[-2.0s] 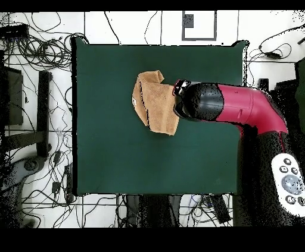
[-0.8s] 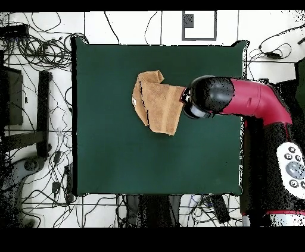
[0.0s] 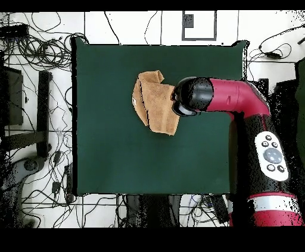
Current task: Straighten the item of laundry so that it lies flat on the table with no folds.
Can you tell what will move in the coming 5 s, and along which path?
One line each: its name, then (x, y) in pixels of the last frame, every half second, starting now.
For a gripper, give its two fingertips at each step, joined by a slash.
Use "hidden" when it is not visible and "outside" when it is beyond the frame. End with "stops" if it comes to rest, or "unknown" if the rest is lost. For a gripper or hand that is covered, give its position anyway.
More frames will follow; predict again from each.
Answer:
gripper: (182, 96)/(192, 100) (173, 86)/(183, 90) (173, 77)/(183, 81) (181, 66)/(190, 70) (188, 55)/(196, 60) (186, 48)/(195, 52) (183, 43)/(192, 48) (181, 42)/(191, 47) (179, 40)/(188, 45) (172, 41)/(181, 46) (168, 40)/(178, 45)

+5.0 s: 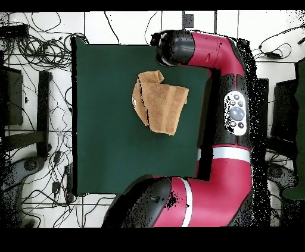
gripper: (169, 40)/(178, 45) (167, 41)/(176, 47) (162, 44)/(172, 49) (158, 50)/(167, 54) (157, 53)/(166, 57) (156, 52)/(165, 56) (155, 51)/(164, 56) (153, 57)/(161, 61) (155, 60)/(164, 64) (155, 62)/(163, 67) (153, 67)/(161, 72)

